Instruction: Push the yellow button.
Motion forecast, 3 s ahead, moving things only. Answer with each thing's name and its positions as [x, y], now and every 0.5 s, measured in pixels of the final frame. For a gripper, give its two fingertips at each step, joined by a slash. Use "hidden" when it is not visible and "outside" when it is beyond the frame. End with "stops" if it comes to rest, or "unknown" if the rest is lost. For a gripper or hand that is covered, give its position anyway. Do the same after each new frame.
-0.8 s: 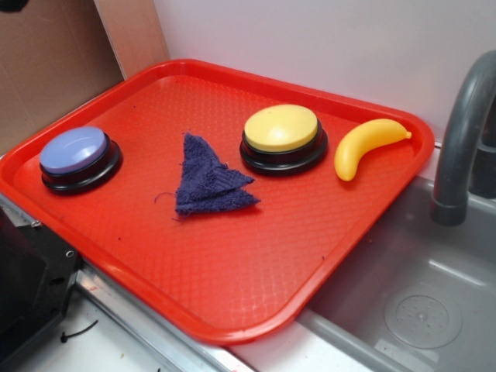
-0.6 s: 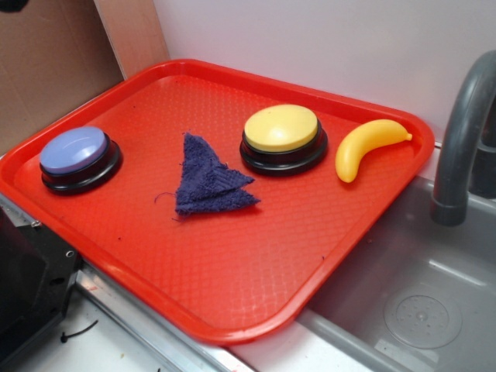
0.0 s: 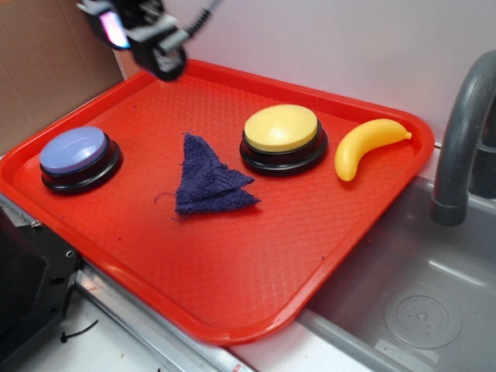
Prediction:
robot's right gripper: [131, 50]/[169, 70] [167, 64]/[204, 88] [261, 82]/[295, 110] [266, 104]/[306, 128] [262, 97]/[299, 126] [244, 50]/[283, 78] [216, 28]/[258, 53]

